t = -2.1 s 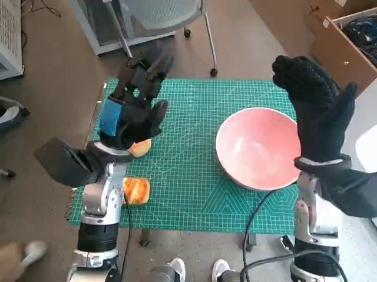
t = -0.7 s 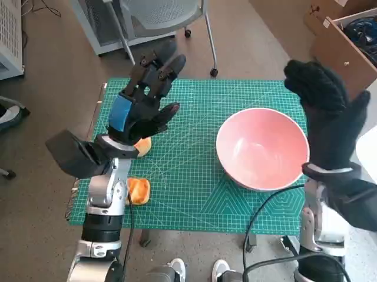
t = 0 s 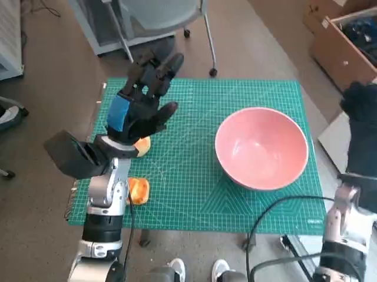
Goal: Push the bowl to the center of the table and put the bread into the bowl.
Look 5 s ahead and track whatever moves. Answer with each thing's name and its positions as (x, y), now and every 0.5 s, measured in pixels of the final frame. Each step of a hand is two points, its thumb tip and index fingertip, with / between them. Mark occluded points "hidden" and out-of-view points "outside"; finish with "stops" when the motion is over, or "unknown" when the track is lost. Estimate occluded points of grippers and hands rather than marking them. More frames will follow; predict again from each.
pink bowl: (262, 149) (262, 149) (256, 149) (240, 148) (221, 147) (210, 147) stops
hand on the left: (176, 104)/(181, 55) (176, 106)/(180, 56) (167, 107)/(172, 59) (155, 108)/(160, 61) (144, 111)/(146, 65) (139, 113)/(138, 68) (138, 115)/(135, 68) (138, 115)/(135, 69) (136, 128)/(137, 81) (129, 158)/(139, 108) (122, 188)/(140, 135)
hand on the right: (376, 115)/(369, 86) (376, 120)/(368, 102) (355, 125)/(324, 111) (320, 119)/(292, 109) (300, 109)/(272, 100) (289, 101)/(260, 95) (299, 94)/(268, 86) (335, 88)/(296, 68) (356, 90)/(308, 60) (350, 88)/(302, 59) (344, 86)/(295, 58)

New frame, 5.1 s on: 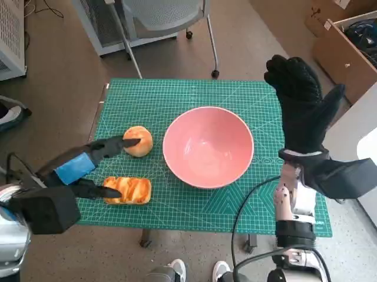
long ridged bread: (125, 191) (125, 191) (125, 190) (125, 187) (128, 185) (135, 152) (189, 127) (213, 133) (214, 151) (214, 157) (212, 161)
hand on the left: (121, 194)/(140, 140) (124, 203)/(145, 156) (125, 206)/(148, 167) (124, 201)/(147, 171) (125, 199)/(147, 174) (137, 170)/(158, 139) (186, 145)/(211, 112) (208, 150)/(234, 123) (198, 158)/(230, 119) (177, 148)/(203, 95) (151, 143)/(170, 89)
hand on the right: (342, 85)/(294, 58) (342, 84)/(292, 58) (343, 85)/(293, 59) (349, 89)/(298, 61) (368, 82)/(312, 53) (376, 76)/(326, 46) (376, 78)/(330, 45) (376, 85)/(340, 52) (376, 88)/(343, 55) (376, 89)/(339, 57) (376, 88)/(334, 58)

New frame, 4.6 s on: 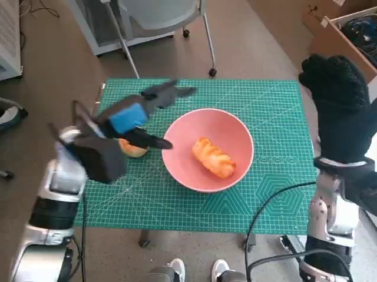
long ridged bread: (214, 158) (212, 162) (209, 165) stops
round bread bun: (136, 141) (136, 141) (136, 141) (136, 141) (136, 141) (137, 140) (140, 124) (158, 107) (187, 118) (203, 131) (210, 137)
hand on the left: (172, 146)/(196, 90) (146, 143)/(163, 89) (127, 144)/(138, 92) (131, 158)/(143, 116) (135, 157)/(149, 123) (136, 153)/(152, 127) (141, 138)/(156, 112) (159, 125)/(176, 93) (186, 137)/(207, 106) (200, 151)/(223, 116) (206, 153)/(229, 109)
hand on the right: (376, 89)/(338, 57) (376, 88)/(333, 58) (376, 86)/(328, 58) (376, 83)/(324, 57) (376, 83)/(326, 56) (376, 84)/(329, 56) (376, 85)/(329, 57) (376, 85)/(327, 58) (376, 85)/(322, 59) (376, 87)/(322, 62) (376, 89)/(323, 63)

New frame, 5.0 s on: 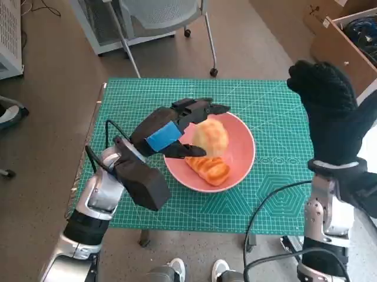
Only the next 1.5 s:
round bread bun: (210, 137) (218, 143) (221, 147) (221, 147)
hand on the left: (206, 153)/(229, 109) (204, 145)/(215, 86) (186, 125)/(183, 58) (163, 104)/(160, 46)
hand on the right: (376, 89)/(323, 63) (373, 90)/(315, 63) (371, 88)/(312, 61) (369, 81)/(309, 54)

